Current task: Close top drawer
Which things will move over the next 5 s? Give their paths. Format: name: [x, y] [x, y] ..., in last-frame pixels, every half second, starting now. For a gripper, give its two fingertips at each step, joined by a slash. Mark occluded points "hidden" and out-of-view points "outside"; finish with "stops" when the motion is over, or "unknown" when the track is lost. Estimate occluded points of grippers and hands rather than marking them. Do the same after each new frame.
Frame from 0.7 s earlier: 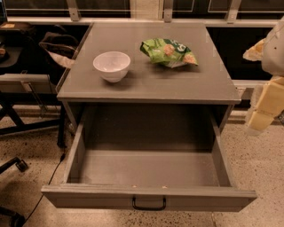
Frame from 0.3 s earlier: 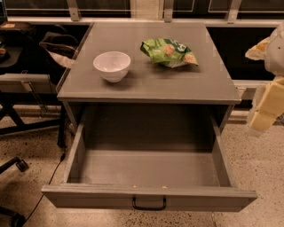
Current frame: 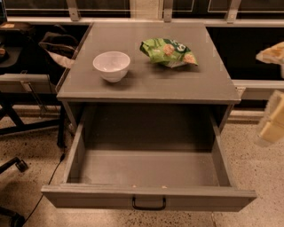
robot gripper with yellow fingers: [257, 57]/[260, 144] outside [278, 107]/[281, 205] [272, 107]/[274, 195] [268, 123]/[269, 188] [266, 147]/[265, 184] [263, 170]/[261, 179] [248, 189]/[244, 196] [244, 193]/[241, 198] [241, 194]/[238, 198] [239, 196]/[237, 201]

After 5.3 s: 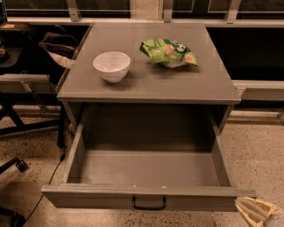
gray drawer with black handle: [149, 157] [149, 157] [149, 157] [149, 144] [149, 137] [149, 134] [149, 126] [149, 119] [149, 113] [149, 111] [149, 110]
robot gripper with yellow fingers: [238, 199]/[236, 203] [236, 204]/[234, 207] [232, 203]/[230, 207] [227, 191]/[225, 195] [224, 179]/[222, 183] [222, 171]/[220, 174] [216, 161]/[214, 164] [208, 151]/[207, 154] [198, 140]/[197, 143] [194, 134]/[190, 140] [201, 140]/[188, 155]

